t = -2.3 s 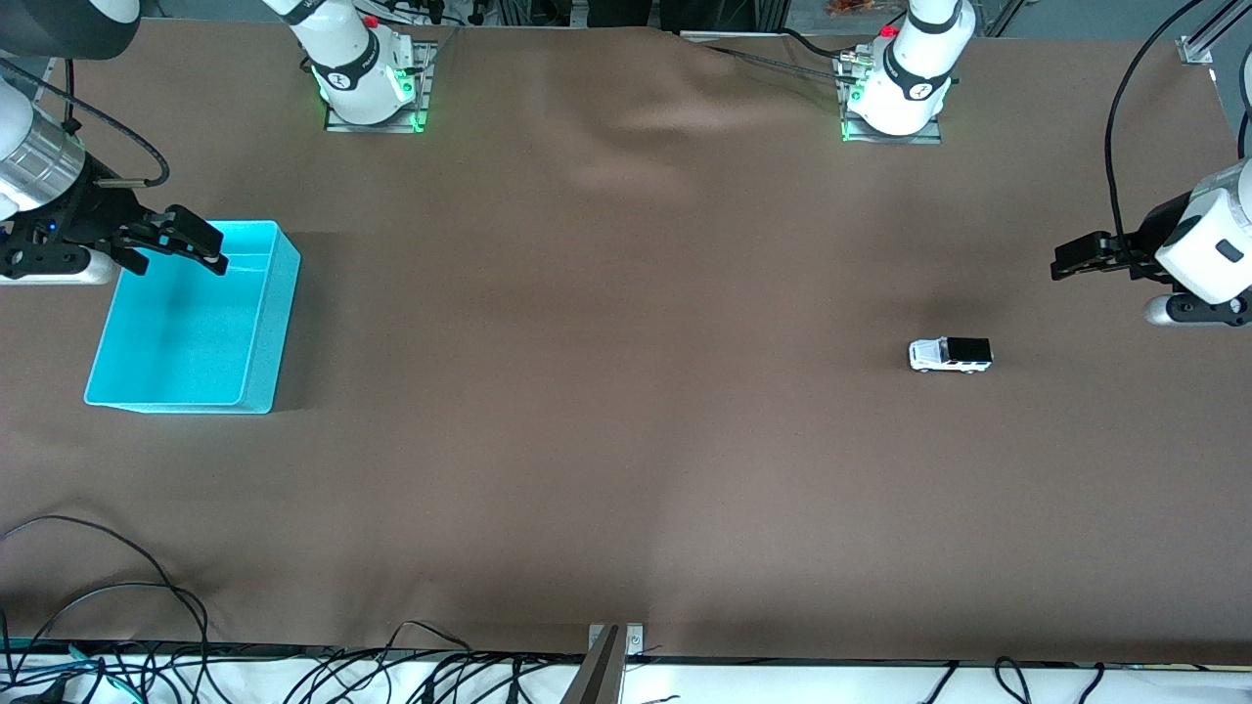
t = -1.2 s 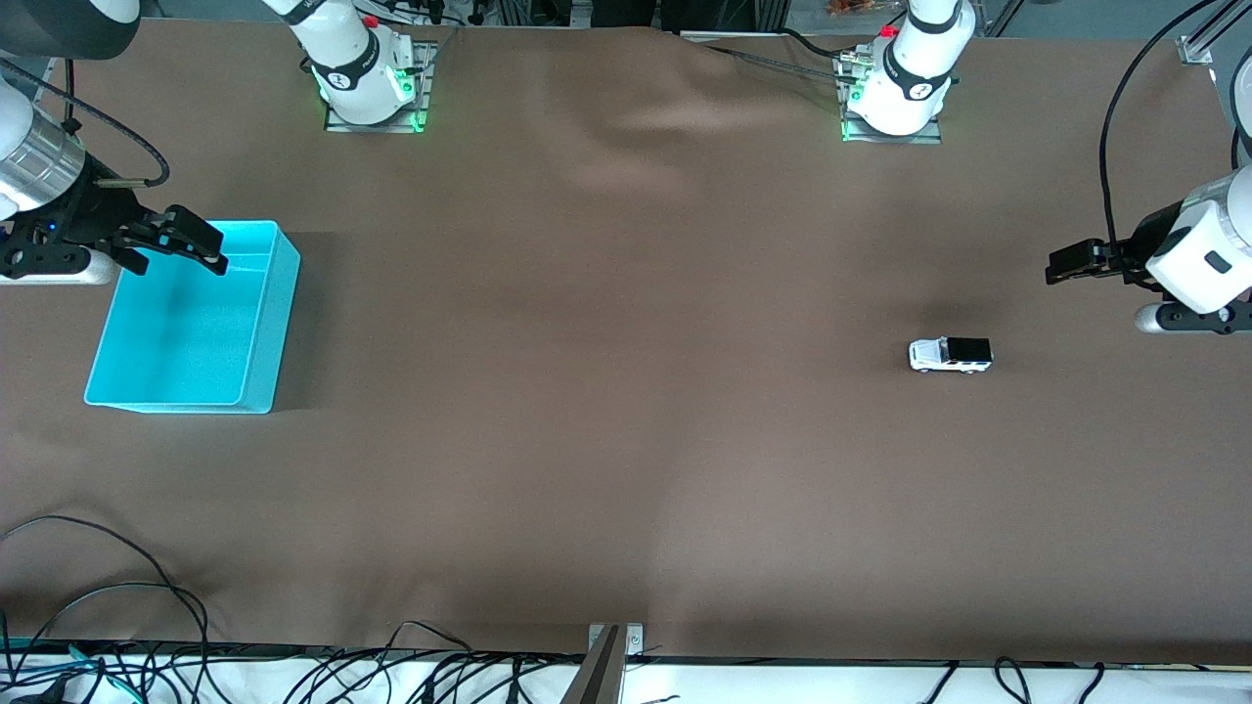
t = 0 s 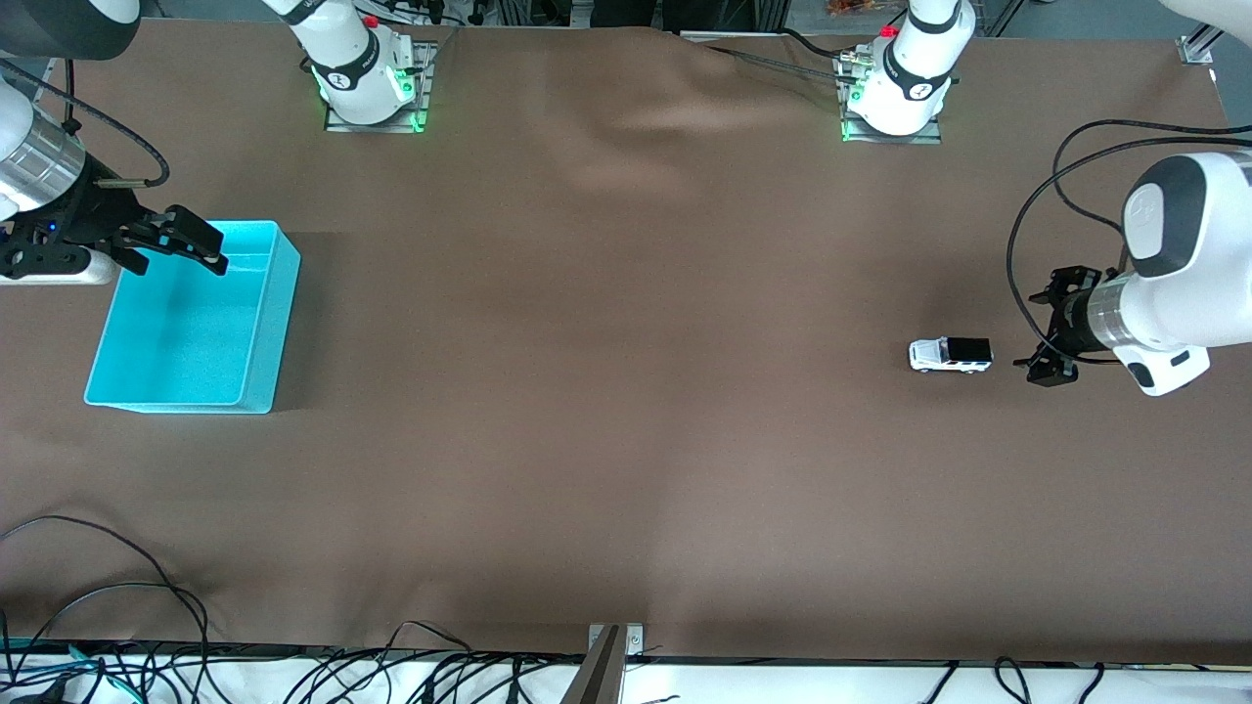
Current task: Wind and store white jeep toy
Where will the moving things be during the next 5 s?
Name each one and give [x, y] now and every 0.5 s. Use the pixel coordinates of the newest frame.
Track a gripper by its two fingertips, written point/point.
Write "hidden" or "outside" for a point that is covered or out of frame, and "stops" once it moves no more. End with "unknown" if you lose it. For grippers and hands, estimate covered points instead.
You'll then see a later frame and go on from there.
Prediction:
white toy jeep: [951, 354] [951, 354] [951, 354] [951, 354] [951, 354] [932, 360] [904, 357] [874, 351] [857, 347] [886, 349] [925, 353]
robot's left gripper: [1019, 362]/[1033, 303] [1007, 378]/[1005, 322] [987, 375]/[979, 325] [968, 372]/[961, 325] [957, 366]/[954, 339] [947, 372]/[945, 347] [881, 362]/[879, 336] [849, 354]/[847, 329] [859, 356]/[856, 331] [889, 360]/[887, 335] [929, 364]/[928, 339]

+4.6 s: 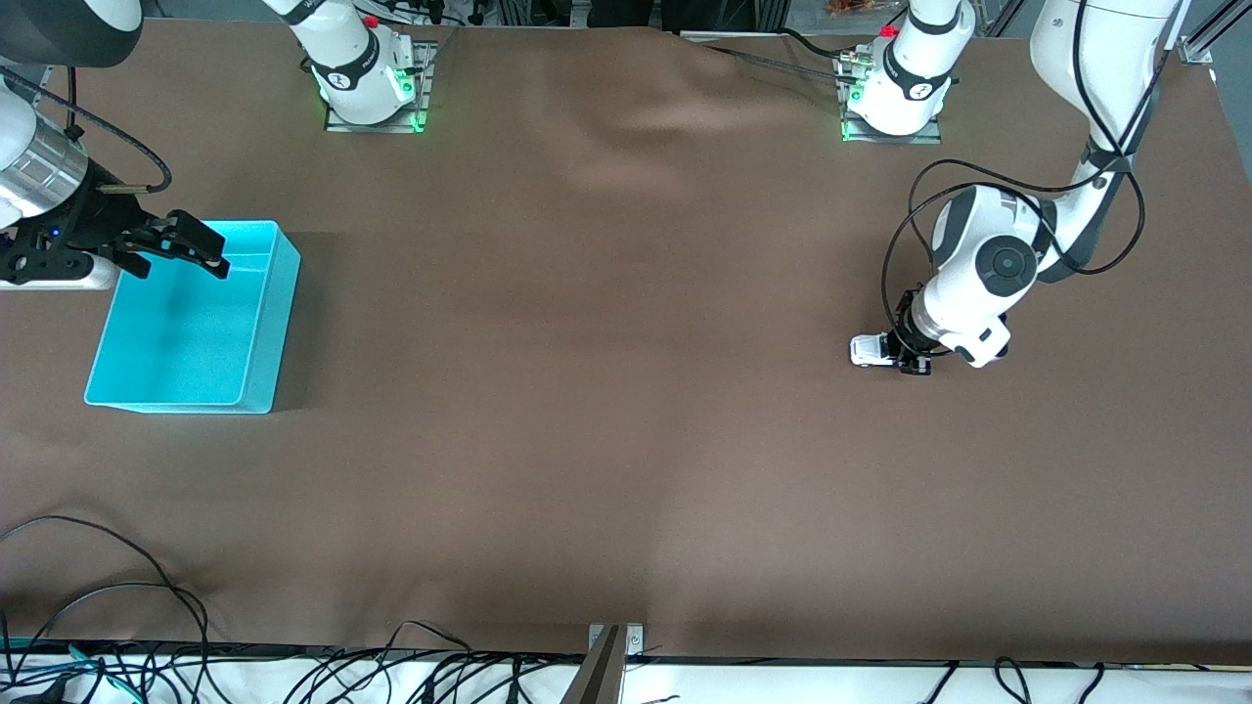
white toy jeep: [892, 350] [933, 353] [951, 354] [929, 353] [875, 350] [800, 347] [703, 343] [597, 339] [495, 336] [413, 334] [361, 333]
robot's left gripper: [897, 361]/[894, 336] [938, 365]/[936, 340] [967, 366]/[965, 341] [999, 379]/[993, 330] [1044, 380]/[1045, 325] [1080, 385]/[1104, 329] [1109, 367]/[1169, 331] [1088, 351]/[1160, 340] [1082, 324]/[1158, 326] [1069, 307]/[1144, 310] [1068, 307]/[1144, 310]

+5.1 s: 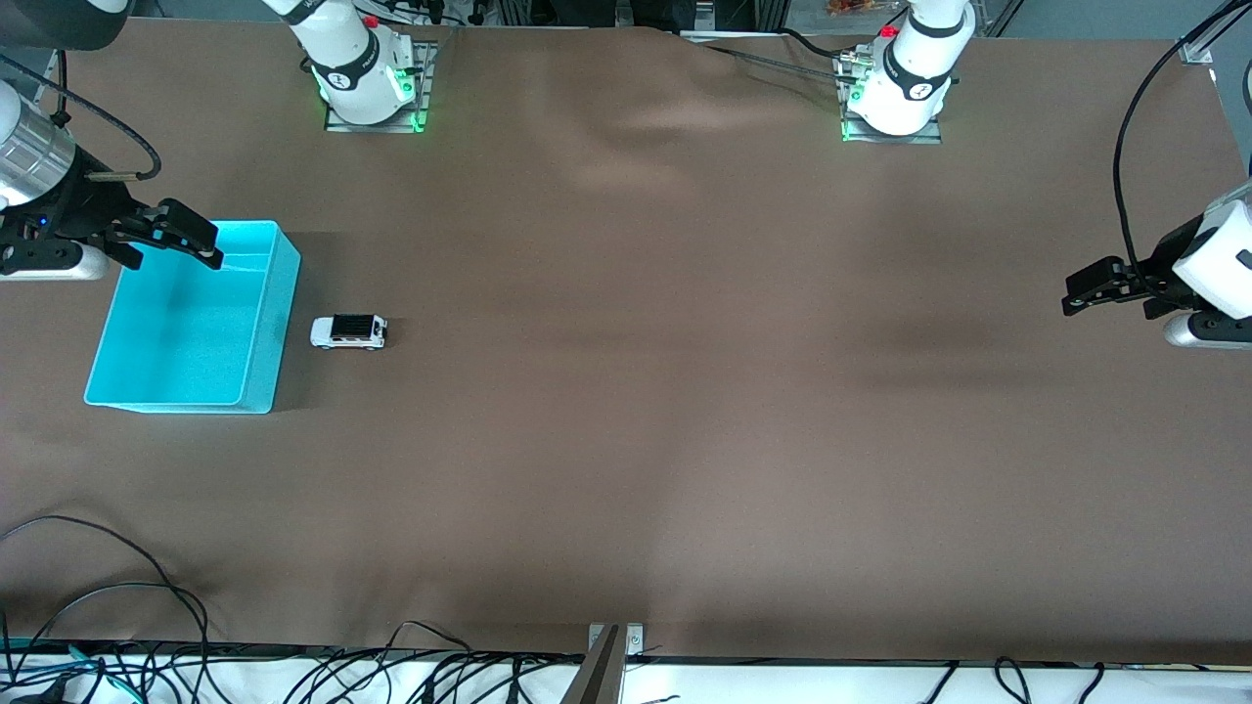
robot's right gripper: [143, 263]/[215, 262] [143, 263]/[216, 262] [144, 263]/[216, 262] [145, 264]/[217, 263] [145, 264]/[217, 263] [146, 264]/[218, 263] [143, 251]/[214, 252] [160, 267]/[226, 271] [240, 293]/[292, 311] [278, 284]/[311, 320] [310, 280]/[328, 323]

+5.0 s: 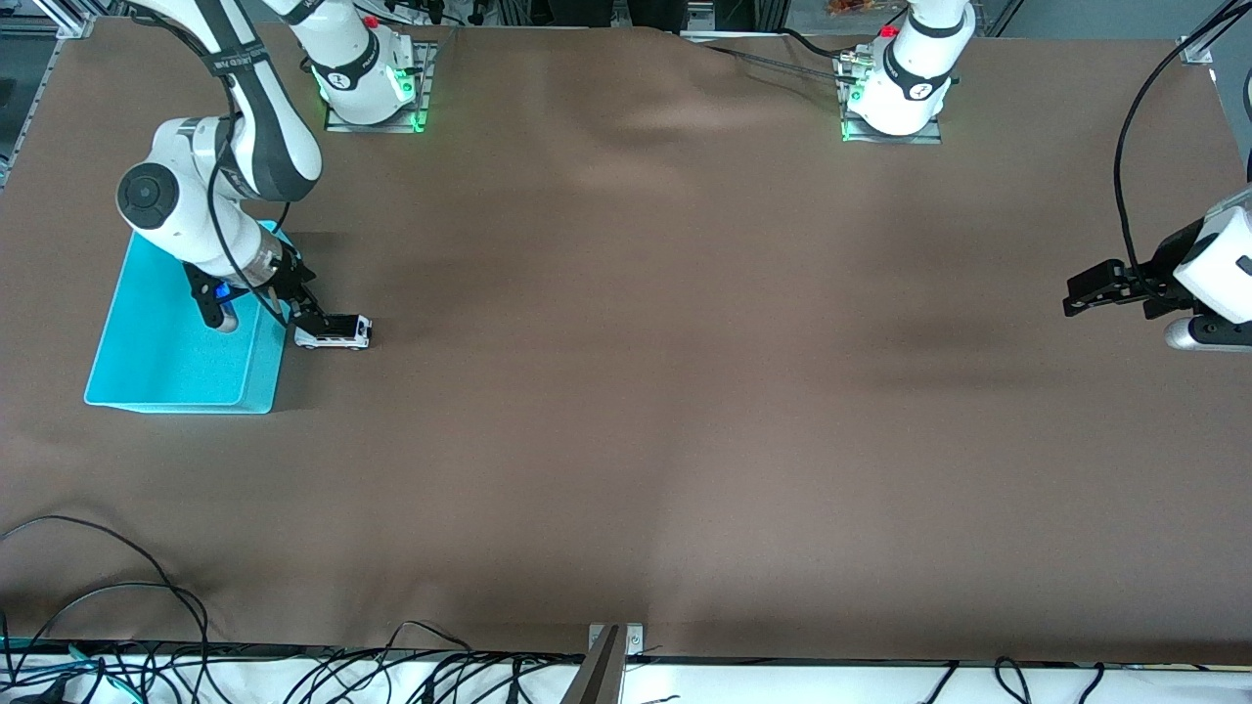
white toy jeep: [335, 332] [335, 332] [335, 332] [335, 332] [335, 332] [335, 331] [305, 324] [269, 316] [244, 310] [227, 304] [211, 298]
robot's right gripper: [310, 280]/[328, 323] [323, 287]/[336, 331] [320, 297]/[329, 341] [318, 301]/[327, 344] [332, 302]/[343, 344] [336, 318]/[341, 341] [328, 323]/[335, 347] [277, 304]/[296, 326] [191, 288]/[217, 303] [170, 280]/[199, 288] [196, 285]/[222, 292]

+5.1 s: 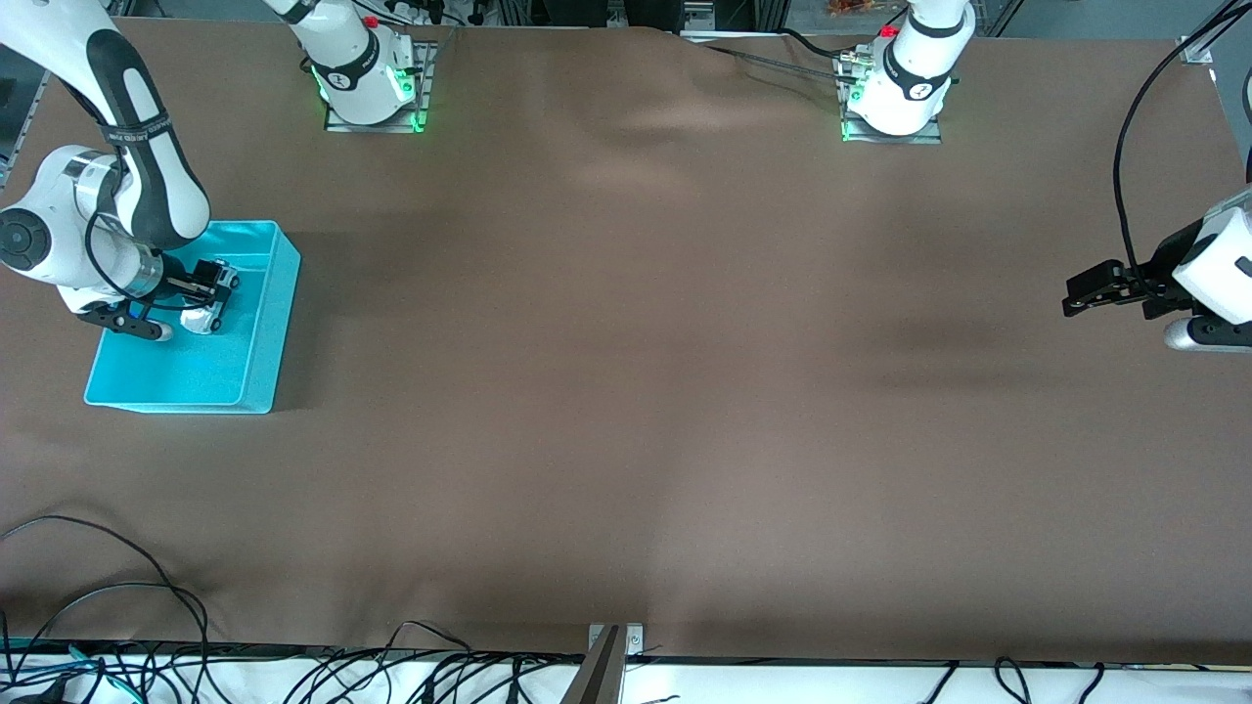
robot's right gripper: [197, 286]/[224, 294] [197, 290]/[223, 298] [183, 286]/[224, 299] [166, 277]/[215, 292] [149, 260]/[201, 275] [140, 253]/[198, 268] [140, 242]/[199, 258] [163, 272]/[226, 289] [166, 279]/[235, 285] [161, 279]/[232, 283] [154, 278]/[224, 283]

